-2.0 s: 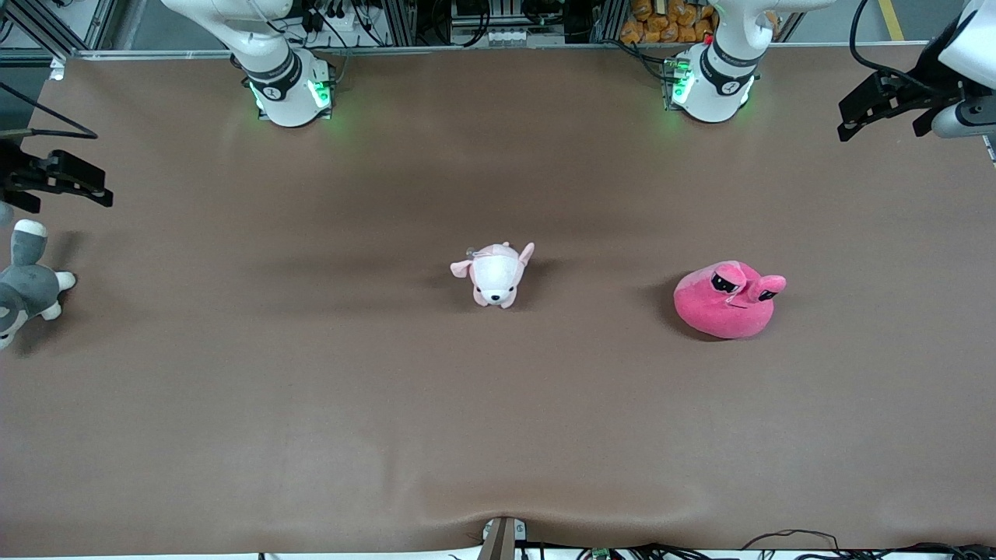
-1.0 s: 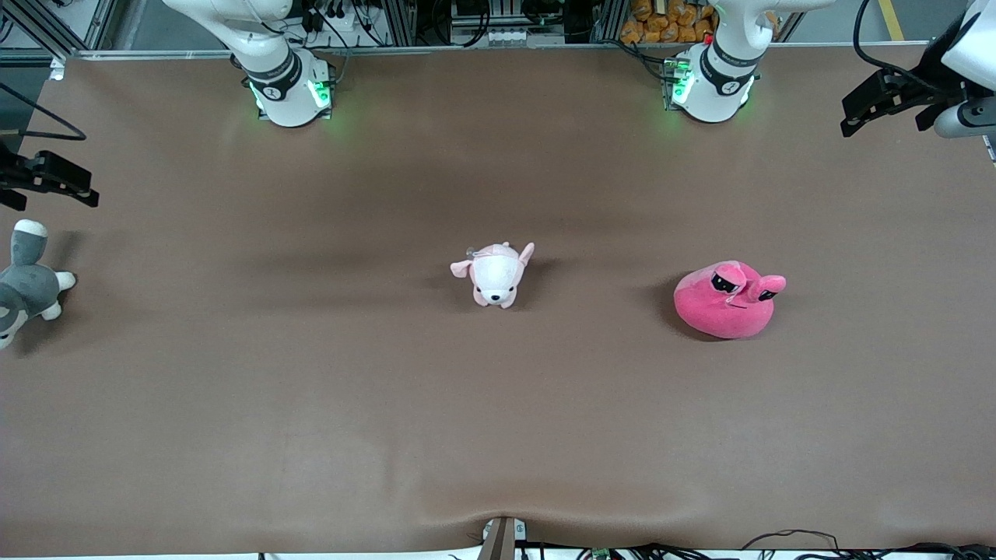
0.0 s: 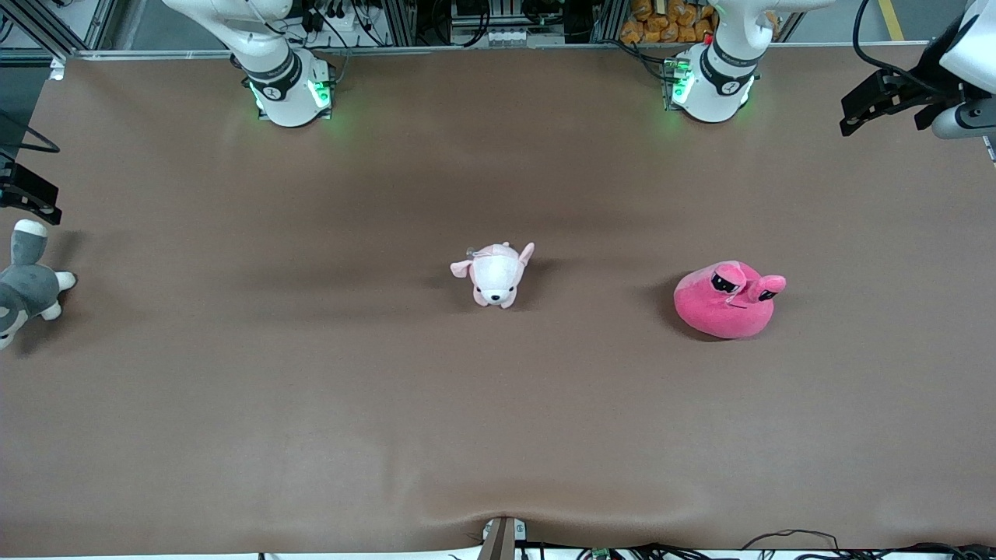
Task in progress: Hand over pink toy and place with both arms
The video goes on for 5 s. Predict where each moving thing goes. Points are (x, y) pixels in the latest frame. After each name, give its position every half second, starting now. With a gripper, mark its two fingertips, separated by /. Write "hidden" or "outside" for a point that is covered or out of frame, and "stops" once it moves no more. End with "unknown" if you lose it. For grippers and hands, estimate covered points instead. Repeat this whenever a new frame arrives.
robot's left gripper: (847, 135)/(917, 127) (848, 135)/(918, 127) (848, 135)/(917, 127) (853, 137)/(922, 126) (861, 140)/(928, 126) (867, 163)/(930, 144) (857, 200)/(912, 172) (843, 230)/(888, 193) (829, 252)/(857, 205) (826, 270)/(833, 216) (832, 272)/(827, 217)
robot's right gripper: outside/(55, 218) (46, 229)/(108, 238) (43, 228)/(102, 240) stops

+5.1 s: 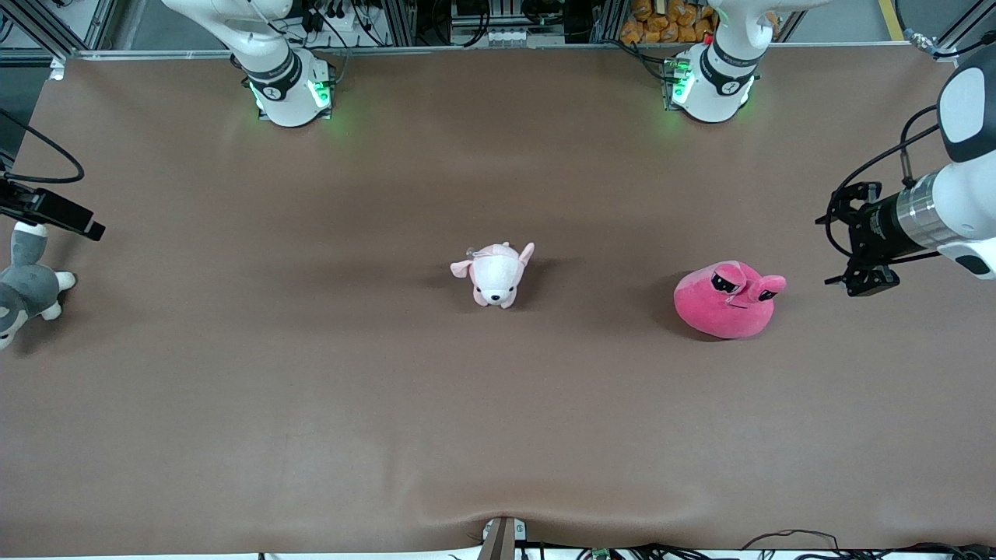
bright pink plush toy: (727, 300) (727, 300) (727, 300) (727, 300) (727, 300) (726, 300) (723, 300) (727, 311) (695, 307) (651, 299) (580, 289)
robot's left gripper: (832, 276)/(823, 221) (826, 292)/(809, 239) (817, 301)/(799, 252) (802, 311)/(783, 264) (783, 308)/(766, 263) (772, 306)/(758, 269) (760, 294)/(757, 285) (758, 297)/(755, 289) (735, 308)/(733, 302) (687, 284)/(684, 277) (594, 263)/(591, 255)

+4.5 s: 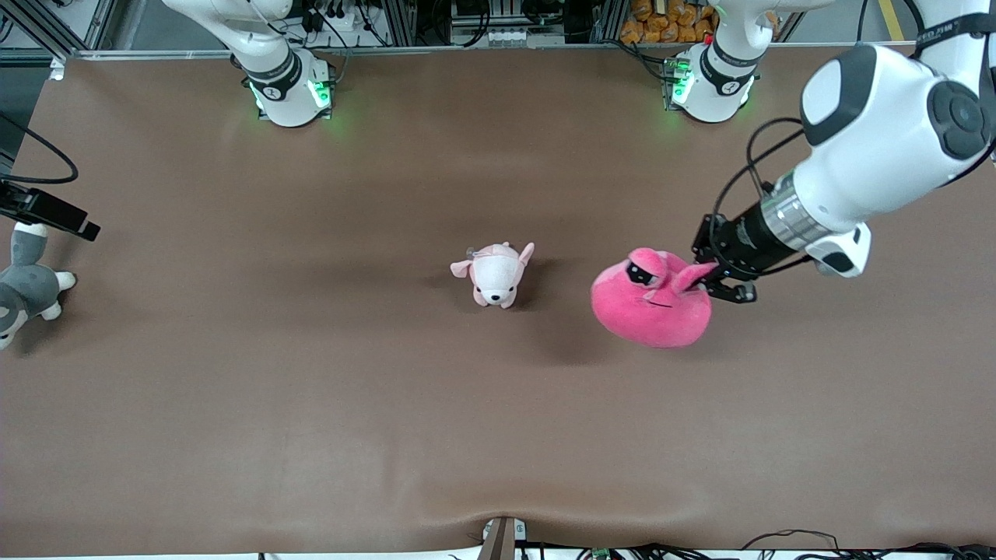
bright pink plush toy: (652, 299) (581, 289) (509, 280) (458, 276) (428, 265) (422, 250) (390, 244) (314, 240) (246, 248) (198, 279) (189, 296)
robot's left gripper: (688, 285)/(685, 277) (595, 263)/(592, 255) (515, 246)/(511, 239) (473, 246)/(469, 238) (435, 233)/(431, 226) (417, 215)/(414, 208) (409, 205)/(405, 198) (412, 205)/(399, 177) (518, 227)/(493, 167) (665, 280)/(671, 223) (708, 288)/(745, 246)
robot's right gripper: (36, 219)/(94, 233) (32, 218)/(89, 233) (115, 188)/(153, 224) (249, 168)/(259, 226) (367, 221)/(353, 282) (393, 212)/(386, 260) (397, 222)/(396, 239) (323, 250)/(323, 250) (189, 271)/(189, 271) (164, 305)/(164, 305) (177, 322)/(177, 322)

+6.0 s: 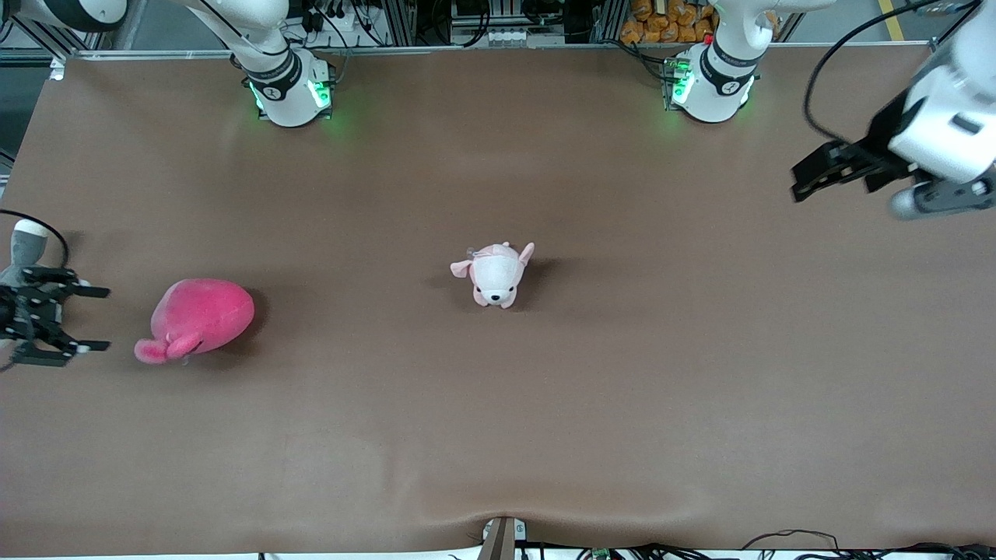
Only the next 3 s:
bright pink plush toy: (199, 319) (202, 338) (204, 358) (207, 377) stops
robot's left gripper: (801, 199)/(869, 188) (832, 153)/(901, 141) (842, 136)/(909, 122) (836, 123)/(903, 110) (832, 128)/(902, 121) (831, 139)/(901, 133) (830, 137)/(900, 131)
robot's right gripper: (108, 296)/(108, 344) (80, 270)/(95, 317) outside/(54, 282) outside/(13, 158) (4, 125)/(75, 131) outside/(50, 141) outside/(60, 143)

